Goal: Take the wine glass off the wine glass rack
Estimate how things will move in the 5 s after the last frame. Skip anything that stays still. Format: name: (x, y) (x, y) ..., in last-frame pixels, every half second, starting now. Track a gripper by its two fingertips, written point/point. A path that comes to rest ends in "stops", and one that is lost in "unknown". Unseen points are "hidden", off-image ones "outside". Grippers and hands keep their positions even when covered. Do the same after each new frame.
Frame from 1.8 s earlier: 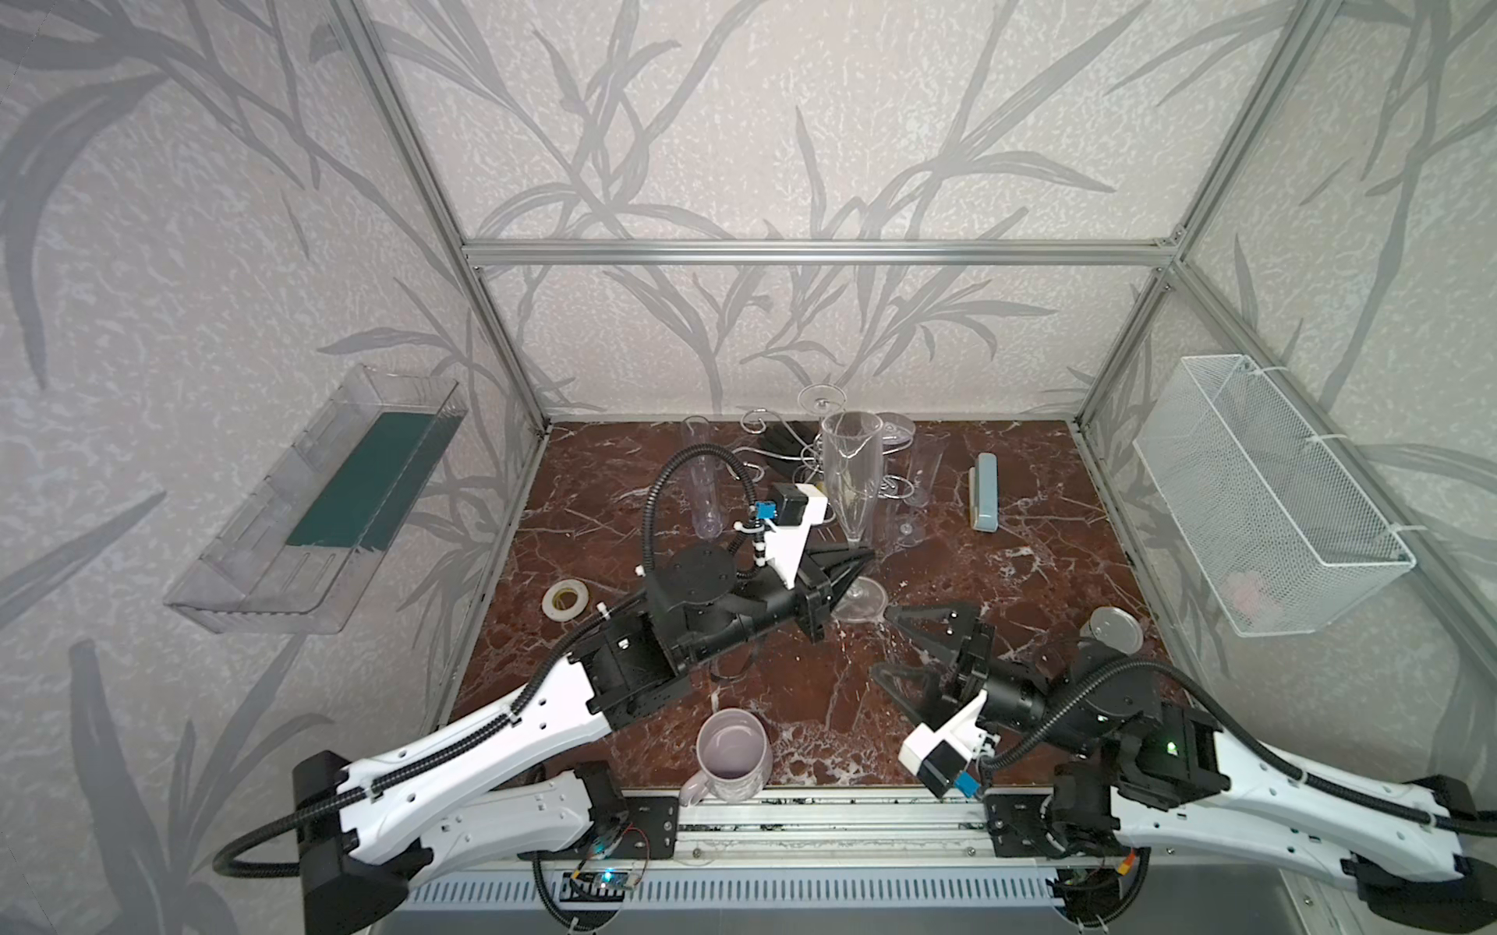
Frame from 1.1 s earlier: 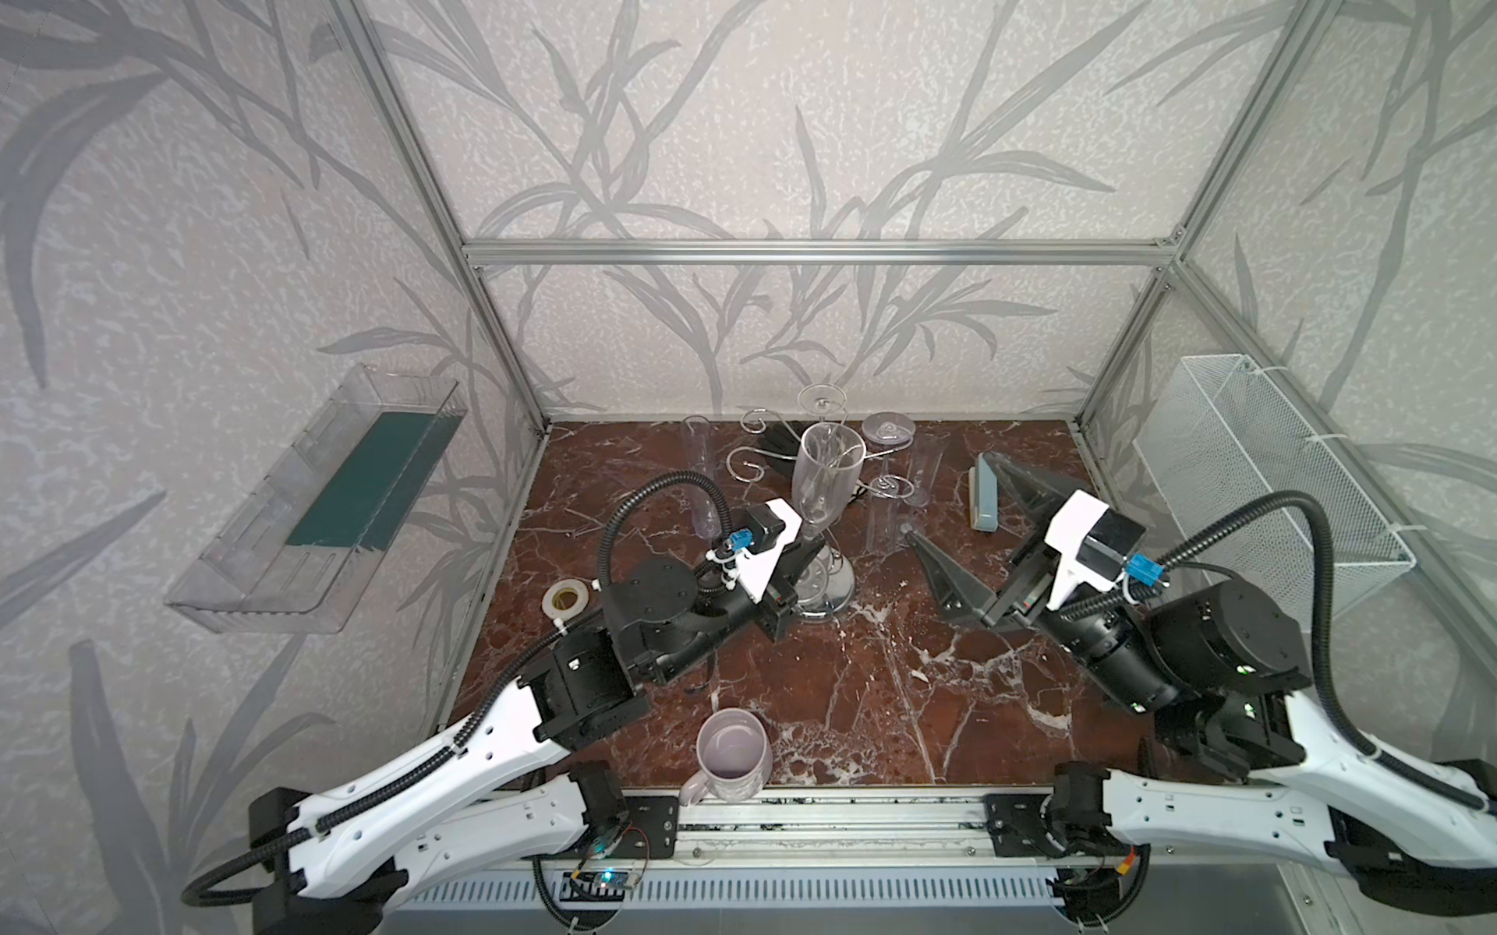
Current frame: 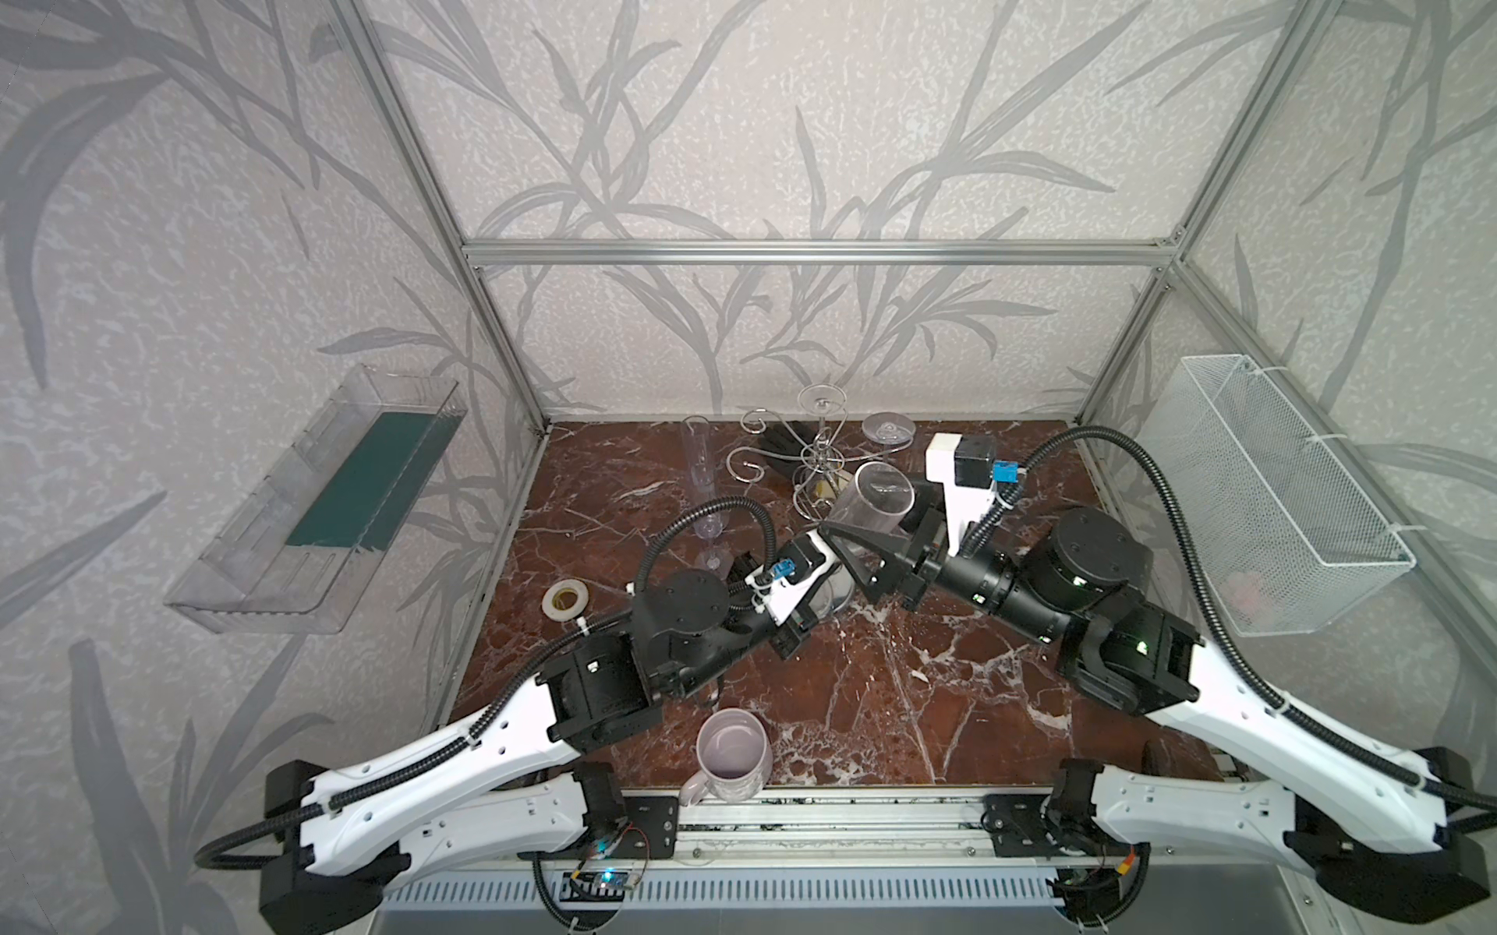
clear wine glass: (847, 542) (862, 545) (882, 550) (953, 587) (976, 597) (944, 571) (926, 552) stops
robot's left gripper: (836, 558)/(838, 561) (836, 557)/(839, 561) (818, 542)/(845, 577) (781, 532)/(812, 564) (777, 528)/(809, 559) (779, 526)/(812, 556) (781, 526)/(813, 556) (782, 527)/(814, 556) (780, 526)/(812, 556) (772, 525)/(805, 554) (764, 527)/(798, 556)
robot's right gripper: (824, 524)/(853, 477) (836, 511)/(858, 478) (871, 521)/(892, 488) (927, 564)/(959, 540) (934, 563)/(966, 551) (914, 537)/(943, 526) (906, 520)/(935, 510) (909, 518)/(938, 508) (909, 523)/(949, 509) (923, 525)/(968, 508) (954, 480)/(1000, 469)

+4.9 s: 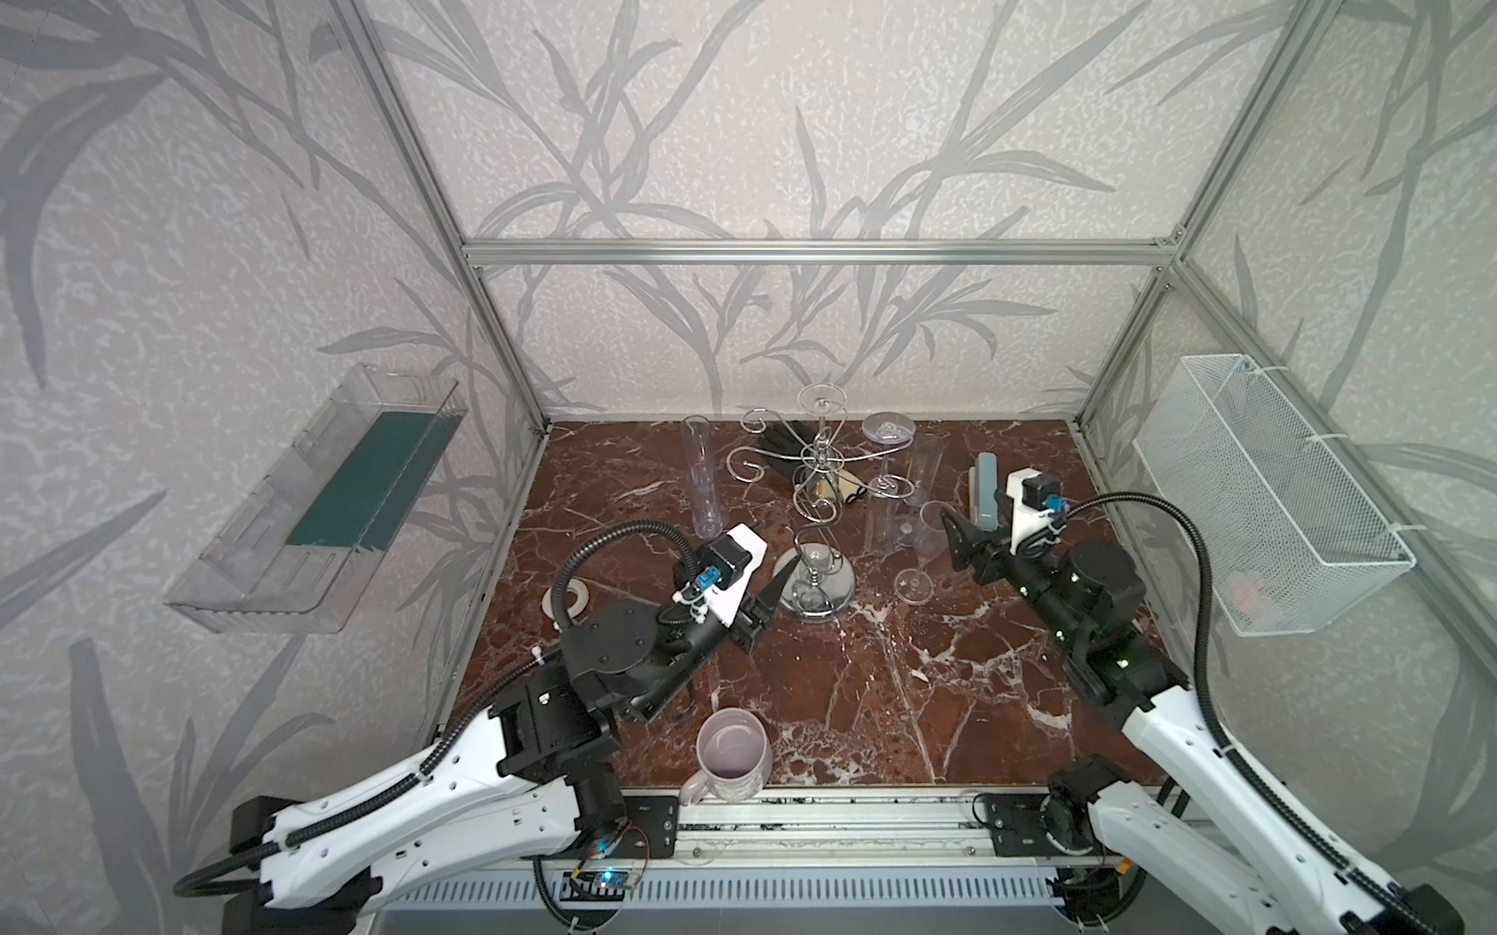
robot's right gripper: (944, 507)/(992, 491) (933, 425)/(961, 426) (909, 410)/(919, 424) (900, 403)/(905, 418) (894, 408)/(896, 417) (893, 412)/(894, 417) (893, 409)/(894, 411) (892, 410)/(892, 411) (892, 409)/(892, 411) (896, 404)/(895, 406) (906, 395)/(906, 397)

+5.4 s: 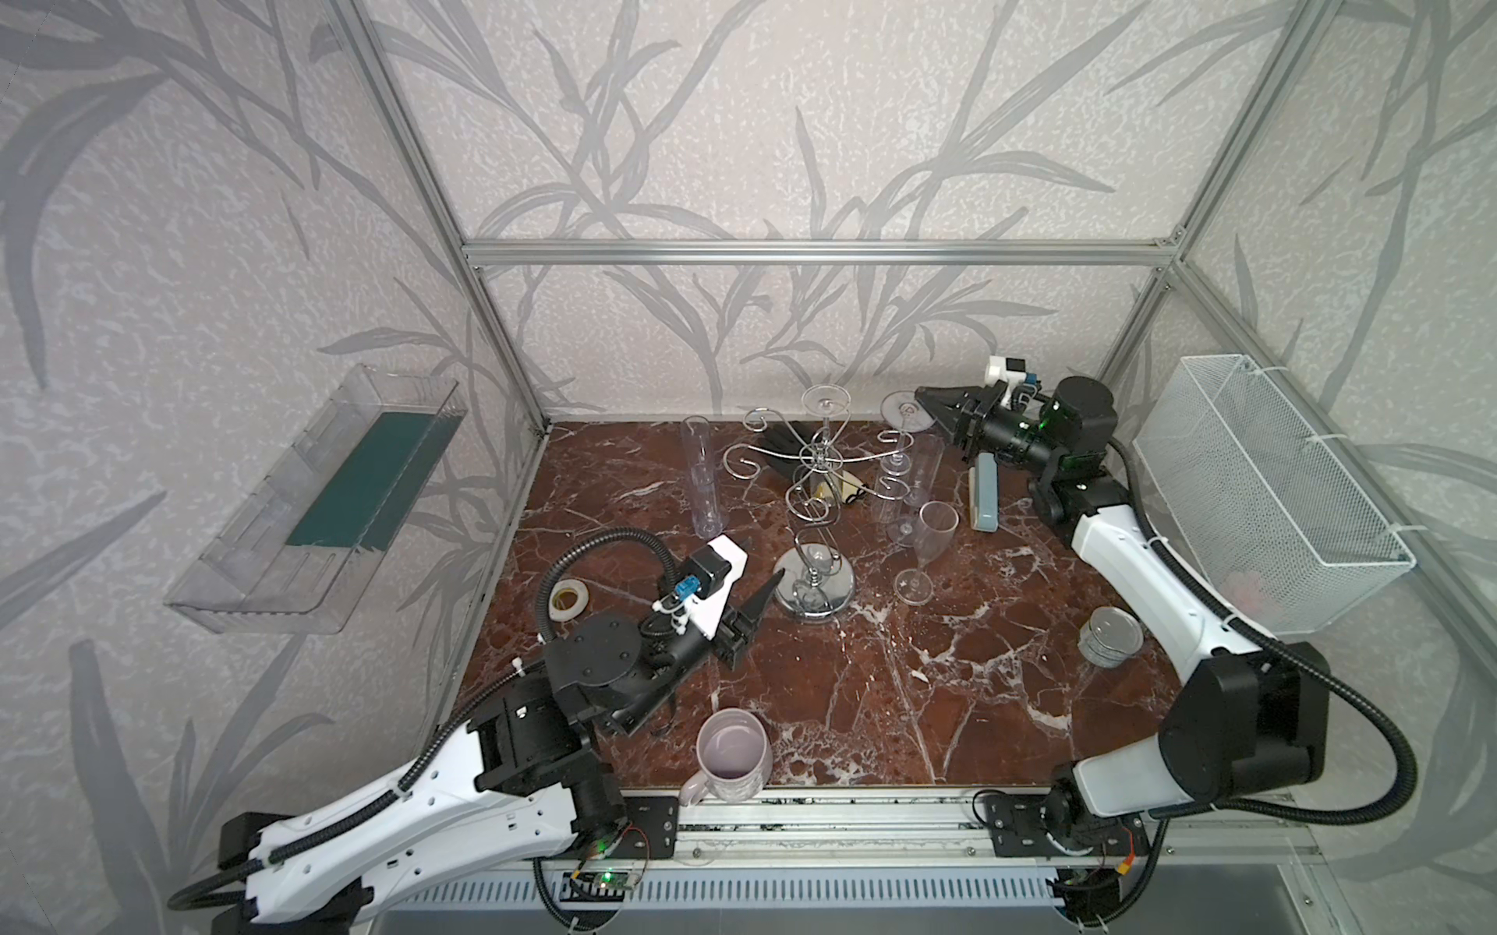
tall clear flute glass: (896, 460) (883, 474) (876, 470) (879, 441) (901, 396) (922, 358) (926, 360) (885, 411) (850, 453) (834, 461) (808, 470)
robot's left gripper: (753, 543)/(783, 570) (752, 543)/(783, 571) (748, 543)/(779, 570) (733, 542)/(765, 568) (730, 542)/(762, 568) (723, 534)/(759, 562) (745, 497)/(787, 532) (797, 495)/(830, 528) (836, 524)/(858, 550) (848, 531)/(849, 532) (831, 528)/(832, 530)
robot's right gripper: (917, 391)/(916, 393) (918, 402)/(918, 404) (883, 406)/(882, 407) (883, 379)/(883, 380) (904, 337)/(904, 338) (937, 337)/(938, 336) (877, 455)/(879, 452) (837, 547)/(838, 544) (811, 589)/(811, 587) (804, 595)/(805, 593) (796, 625)/(802, 587)

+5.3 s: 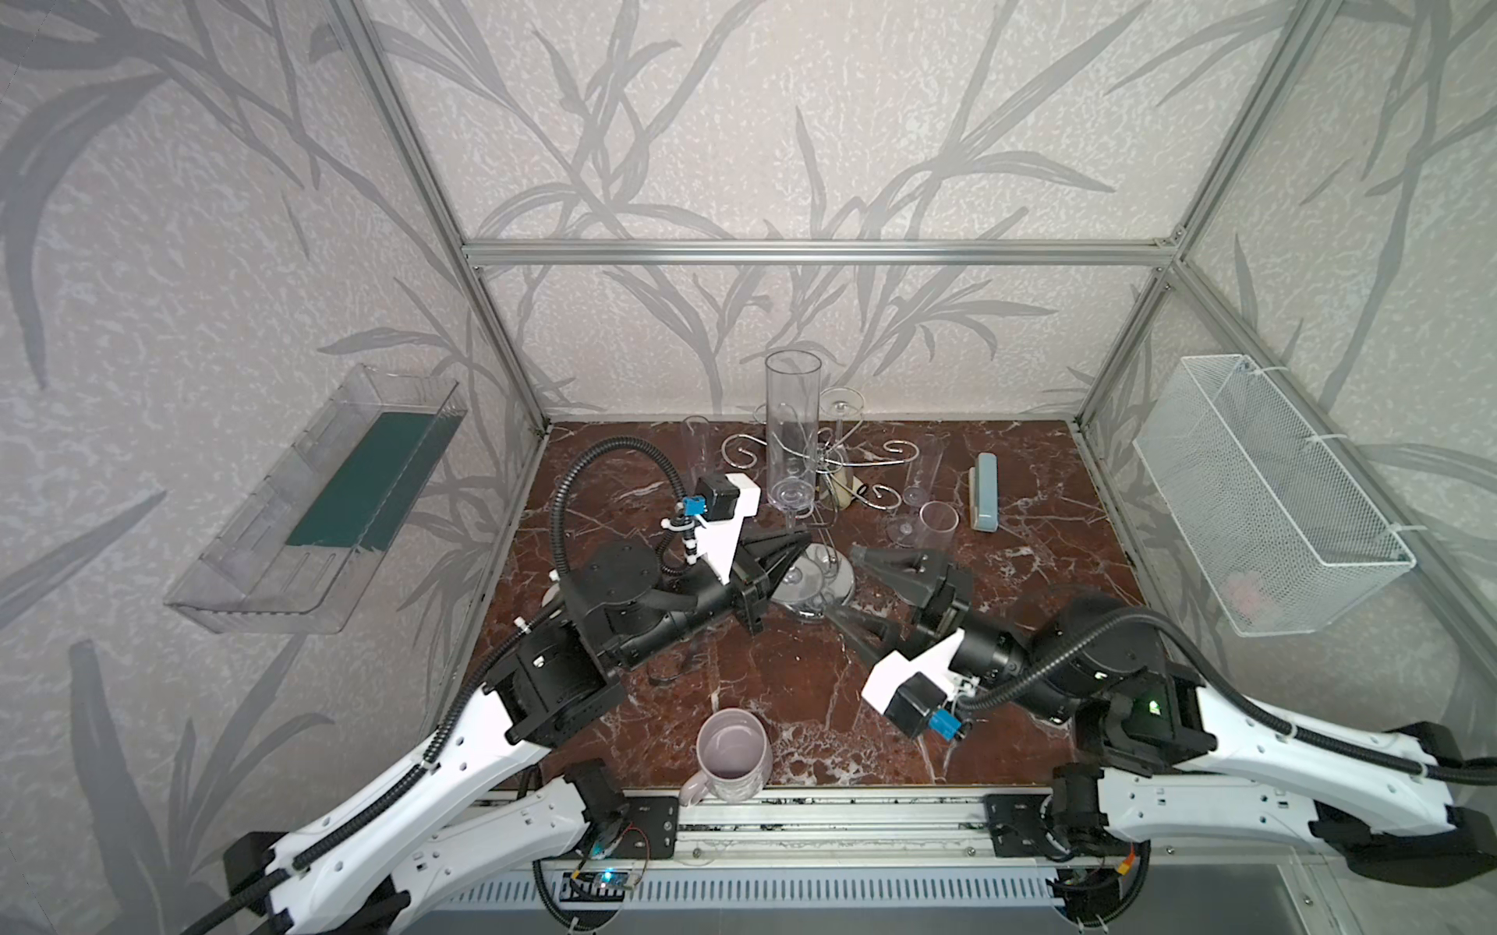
tall clear flute glass: (793, 475) (787, 490) (805, 506) (817, 515) (820, 526) (877, 568) (925, 615) (936, 619) (929, 603) stops
robot's left gripper: (806, 533)/(808, 534) (787, 542)/(789, 543) (793, 553)/(794, 555) (801, 561)/(803, 563) (780, 550)/(806, 581) (758, 536)/(789, 566) (742, 529)/(775, 555) (738, 527)/(772, 553) (739, 527)/(773, 553) (747, 528)/(781, 554) (752, 528)/(785, 554)
robot's right gripper: (827, 605)/(851, 552) (852, 500)/(899, 441) (800, 486)/(828, 433) (797, 475)/(814, 441) (799, 476)/(814, 447) (856, 524)/(871, 495) (906, 578)/(927, 554) (904, 589)/(927, 571) (902, 561)/(926, 547) stops

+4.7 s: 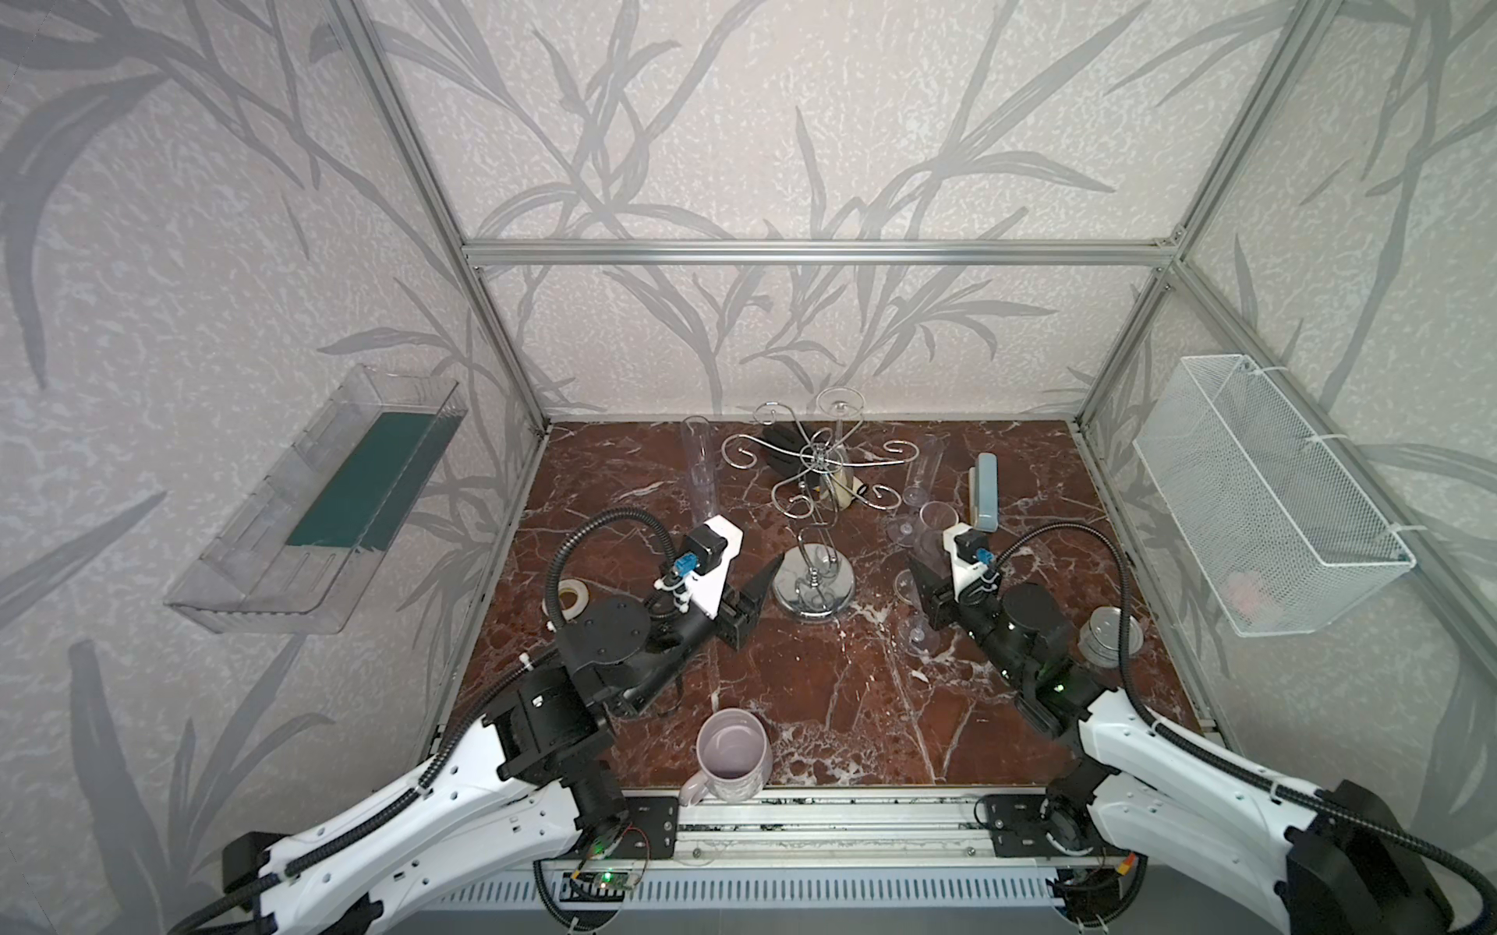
robot's left gripper: (750, 528)/(783, 554) (752, 528)/(785, 554) (751, 519)/(787, 547) (755, 476)/(798, 513) (731, 355)/(776, 387) (749, 312)/(783, 325) (792, 354)/(815, 357) (808, 371)/(826, 372) (821, 388)/(837, 389) stops
robot's right gripper: (910, 553)/(933, 542) (914, 557)/(938, 545) (911, 567)/(947, 548) (923, 562)/(963, 538) (954, 549)/(996, 521) (959, 557)/(1000, 531) (962, 545)/(1003, 520) (947, 548)/(987, 524) (948, 549)/(986, 526) (952, 554)/(990, 531) (955, 560)/(992, 537)

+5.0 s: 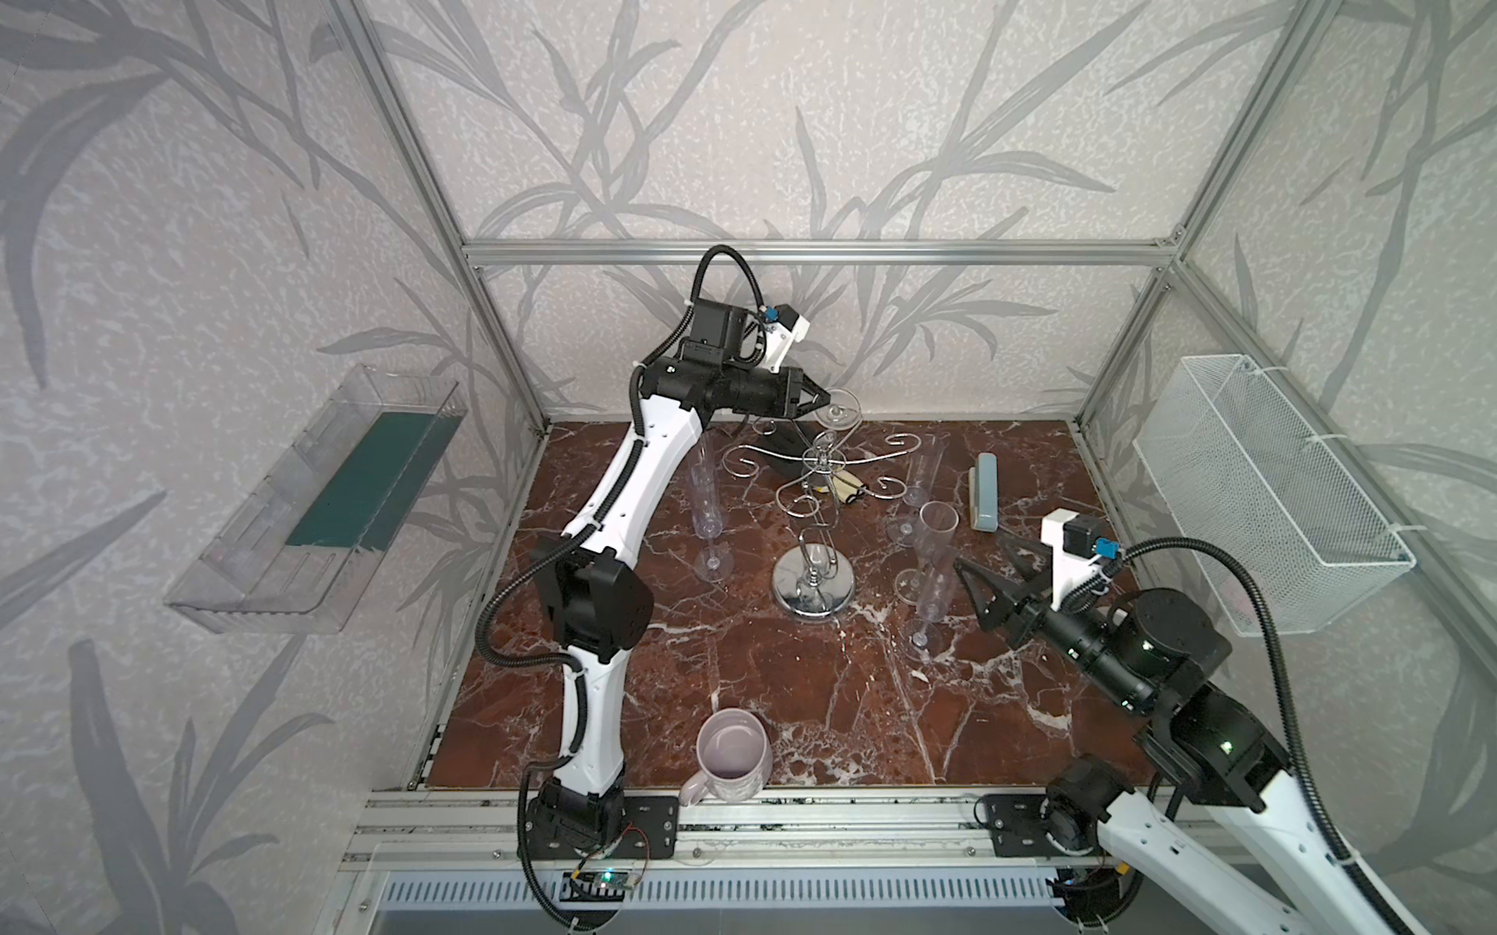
clear stemmed glass: (826, 456) (823, 452) (820, 449) (820, 443) (822, 435) (825, 427) (829, 428) (832, 430) (835, 432) (822, 431) (800, 425)
robot's left gripper: (826, 398)/(831, 398) (828, 392)/(829, 392) (828, 388)/(829, 388) (828, 382)/(829, 382) (827, 368)/(828, 368) (832, 362)/(833, 361) (836, 366)/(837, 366) (840, 364)/(841, 364) (840, 375)/(840, 375) (824, 377)/(824, 376) (799, 367)/(800, 366)

